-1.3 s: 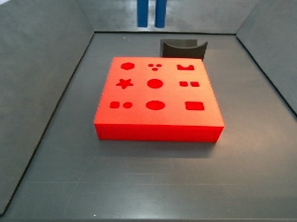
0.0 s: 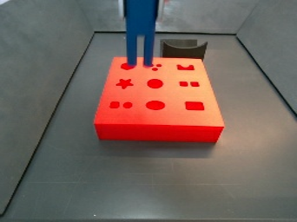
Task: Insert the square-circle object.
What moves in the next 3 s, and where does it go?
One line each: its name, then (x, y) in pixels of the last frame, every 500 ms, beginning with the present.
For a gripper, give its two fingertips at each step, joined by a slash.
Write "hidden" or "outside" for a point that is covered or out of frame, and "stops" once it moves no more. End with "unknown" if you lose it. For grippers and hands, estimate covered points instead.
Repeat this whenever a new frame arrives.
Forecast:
blue square-circle peg: (141, 29) (132, 50) (123, 70) (119, 78) (117, 85) (116, 92) (116, 100)
robot gripper: (123, 19)/(159, 21) (115, 42)/(148, 43) (107, 64)/(138, 65) (103, 72)/(133, 74) (101, 80)/(131, 82) (101, 88)/(130, 89) (102, 95)/(129, 96)

